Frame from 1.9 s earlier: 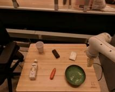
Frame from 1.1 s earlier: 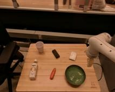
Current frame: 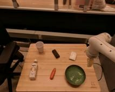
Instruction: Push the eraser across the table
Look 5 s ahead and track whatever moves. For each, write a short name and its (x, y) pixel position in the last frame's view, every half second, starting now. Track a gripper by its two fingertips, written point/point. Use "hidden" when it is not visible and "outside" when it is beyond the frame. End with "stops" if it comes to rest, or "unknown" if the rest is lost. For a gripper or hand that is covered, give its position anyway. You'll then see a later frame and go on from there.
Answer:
robot's right gripper: (88, 66)/(85, 53) (85, 63)/(82, 50) (84, 61)/(80, 49) (81, 59)/(77, 47) (79, 58)/(74, 46) (77, 57)/(72, 45) (75, 55)/(71, 44) (75, 54)/(70, 43) (74, 54)/(69, 43) (73, 53)/(68, 42) (73, 53)/(67, 42)

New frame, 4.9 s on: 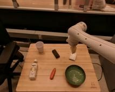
robot's right gripper: (73, 53)/(67, 42) (72, 53)/(67, 42) (72, 52)/(67, 42) (72, 52)/(66, 42) (70, 49)/(67, 44) (68, 46)/(67, 45) (66, 47)/(65, 46) (65, 47)/(64, 46) (64, 48)/(63, 48) (63, 50)/(63, 49) (64, 50)/(63, 50)

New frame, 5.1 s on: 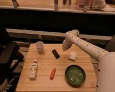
black eraser: (56, 54) (56, 54) (56, 54) (56, 54) (55, 54) (54, 55) (52, 55) (51, 56) (50, 57) (49, 58) (49, 58)
robot's right gripper: (64, 51)/(63, 50) (63, 51)/(63, 51) (62, 52)/(62, 51) (60, 53)/(59, 52) (58, 54)/(58, 53) (56, 55)/(56, 54) (54, 55)/(54, 55) (53, 56)/(53, 55) (52, 56)/(52, 56) (52, 57)/(52, 57) (52, 58)/(52, 57)

